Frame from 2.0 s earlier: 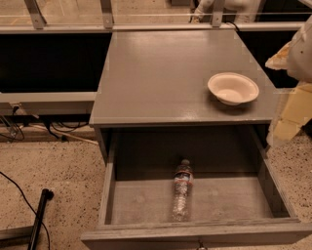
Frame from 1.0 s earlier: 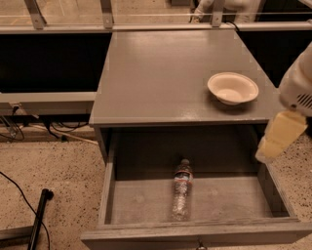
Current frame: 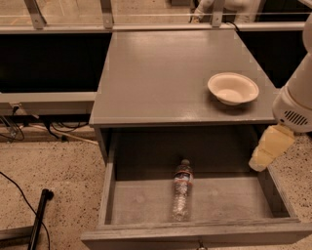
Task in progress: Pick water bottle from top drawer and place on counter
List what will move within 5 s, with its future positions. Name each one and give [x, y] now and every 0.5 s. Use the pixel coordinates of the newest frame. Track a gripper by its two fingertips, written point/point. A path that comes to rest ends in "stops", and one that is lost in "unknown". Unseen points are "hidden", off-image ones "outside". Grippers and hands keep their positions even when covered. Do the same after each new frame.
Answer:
robot gripper with yellow fingers: [254, 167]/[289, 117] [229, 169]/[267, 128] [221, 170]/[261, 136] [212, 168]/[259, 139] [195, 162]/[252, 145] [185, 159]/[246, 152] [182, 161]/[244, 155] [165, 166]/[225, 165] [152, 166]/[210, 172] [152, 172]/[203, 178] [156, 183]/[193, 185]

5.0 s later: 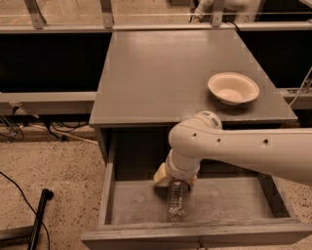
clear plastic water bottle: [178, 191] [169, 190] [168, 186] [170, 179] [174, 171] [178, 163] [173, 144] [175, 127] [176, 122] [175, 110] [175, 90]
robot gripper with yellow fingers: [156, 183]/[193, 185] [157, 180]/[180, 182] [156, 174]/[174, 171] [157, 167]/[171, 161] [160, 162]/[174, 154] [162, 156]/[176, 147] [156, 140]/[173, 127] [160, 125]/[176, 110] [161, 120]/[177, 104] [162, 109]/[179, 93] [165, 94]/[184, 75]

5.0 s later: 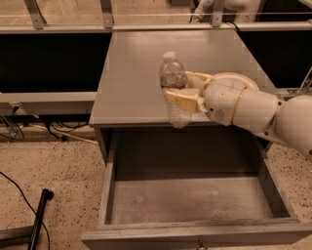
clear plastic water bottle: [175, 90] [174, 79] [168, 78] [161, 79] [161, 79] [160, 79] stops
robot gripper with yellow fingers: [165, 94]/[184, 75] [164, 80]/[185, 64] [158, 74]/[178, 63] [152, 76]/[173, 66] [151, 76]/[173, 67] [150, 77]/[171, 66] [147, 78]/[171, 64] [144, 89]/[187, 59] [151, 86]/[199, 59] [156, 83]/[207, 56] [153, 78]/[207, 48]

